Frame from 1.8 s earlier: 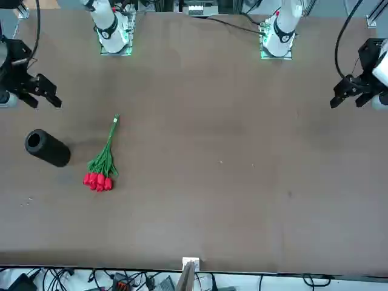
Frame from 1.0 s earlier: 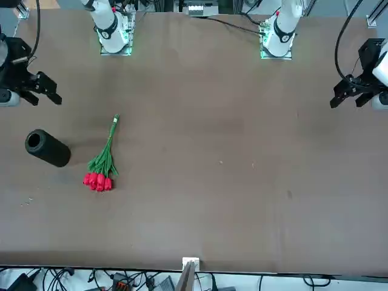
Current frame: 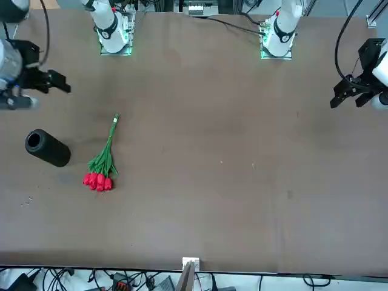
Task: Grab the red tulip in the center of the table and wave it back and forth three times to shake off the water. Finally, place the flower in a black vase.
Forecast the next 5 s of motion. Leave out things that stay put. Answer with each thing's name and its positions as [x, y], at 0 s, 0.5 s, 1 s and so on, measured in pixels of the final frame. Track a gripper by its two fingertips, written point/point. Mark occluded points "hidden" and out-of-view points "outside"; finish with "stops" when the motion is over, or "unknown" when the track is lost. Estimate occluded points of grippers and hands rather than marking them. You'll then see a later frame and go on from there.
left gripper: [47, 92]/[69, 90] [73, 113]/[90, 108] [92, 129]/[106, 124] [102, 141]/[116, 138] [102, 143]/[116, 141] [101, 145]/[117, 144] [101, 146]/[117, 146] [101, 146]/[116, 147] [103, 146]/[116, 147] stops

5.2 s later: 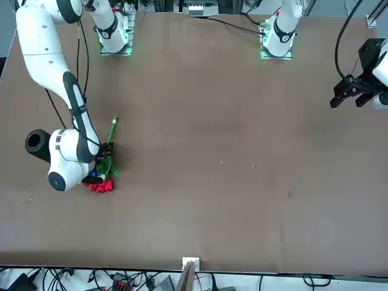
red tulip bouquet: [103, 164] [103, 166] [95, 176] [38, 175] [1, 148] [3, 131] [13, 136] [17, 140] [8, 140] [2, 138] [3, 137]
left gripper: [105, 147]/[113, 147] [105, 149]/[112, 149] [99, 155]/[105, 156] [54, 156]/[59, 161] [23, 153]/[27, 159] outside outside [53, 133]/[49, 143] [48, 133]/[44, 144] outside outside

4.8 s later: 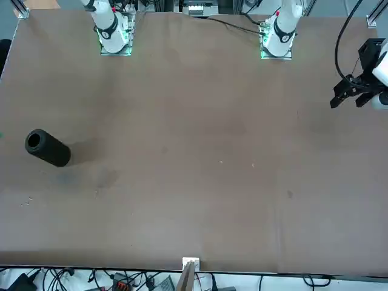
red tulip bouquet: [1, 135] [6, 139] [29, 124] hidden hidden hidden [3, 129] [7, 126] [7, 118] [6, 109] [6, 117]
left gripper: outside [1, 135]/[1, 144] [69, 122]/[65, 132] outside outside outside outside [23, 126]/[22, 135] outside outside outside

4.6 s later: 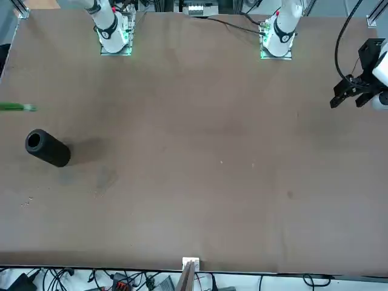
red tulip bouquet: [6, 107] [6, 120] [5, 133] [5, 141] [5, 138] [6, 137] [6, 137] [7, 142] [14, 141] [21, 137] [22, 134]
left gripper: outside outside outside outside outside [2, 133]/[2, 141] [6, 134]/[5, 143] [20, 139]/[19, 149] [26, 137]/[23, 149] [41, 132]/[34, 141] [57, 120]/[48, 125]

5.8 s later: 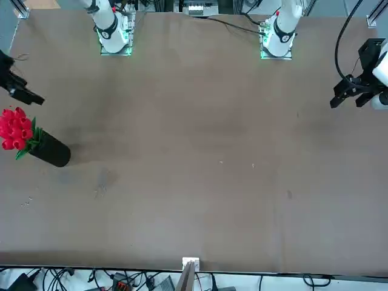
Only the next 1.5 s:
left gripper: [43, 101]/[32, 103] [40, 103]/[28, 105] [39, 93]/[30, 94] [39, 83]/[32, 82]

